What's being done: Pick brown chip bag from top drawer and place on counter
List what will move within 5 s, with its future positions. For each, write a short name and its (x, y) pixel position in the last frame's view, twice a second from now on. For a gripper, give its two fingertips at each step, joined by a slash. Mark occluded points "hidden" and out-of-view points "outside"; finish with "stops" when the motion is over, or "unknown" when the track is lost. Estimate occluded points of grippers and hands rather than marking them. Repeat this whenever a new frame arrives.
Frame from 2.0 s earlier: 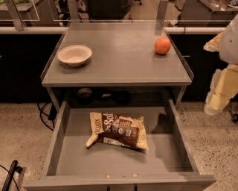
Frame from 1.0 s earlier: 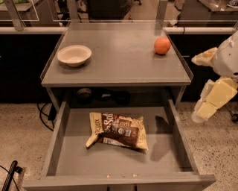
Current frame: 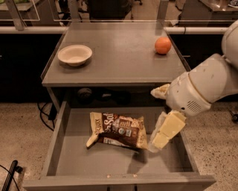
robot gripper: (151, 150)/(151, 93) (140, 150)/(144, 98) (141, 152)/(149, 101) (142, 154)/(158, 107) (129, 145)/(149, 103) (125, 145)/(147, 104) (116, 146)/(138, 107) (113, 147)/(134, 111) (110, 148)/(130, 115) (109, 147)/(127, 118) (111, 142)/(124, 122)

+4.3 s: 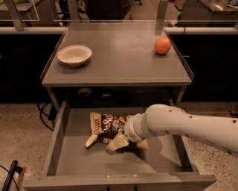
brown chip bag: (117, 131) (116, 131) (115, 131) (115, 131) (115, 129) (115, 126) (118, 117) (124, 105) (130, 88) (133, 73) (129, 68)
robot gripper: (108, 149)/(128, 117) (110, 144)/(125, 120) (112, 138)/(122, 124) (114, 134)/(120, 125) (114, 130)/(120, 121) (114, 126)/(121, 117) (118, 116)/(125, 106) (124, 102)/(131, 91) (130, 85)/(137, 74) (133, 71)/(140, 60) (129, 66)/(136, 55)

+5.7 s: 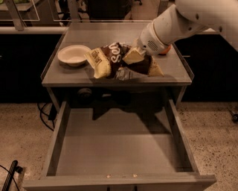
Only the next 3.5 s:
brown chip bag: (123, 62) (122, 58) (128, 53) (132, 54) (133, 56) stops
robot gripper: (123, 60)/(131, 49) (123, 56)/(130, 46) (127, 50)/(133, 42) (130, 53)/(136, 44) (131, 55)/(137, 46) (131, 58)/(138, 47) (131, 59)/(139, 46) (126, 68)/(142, 42)

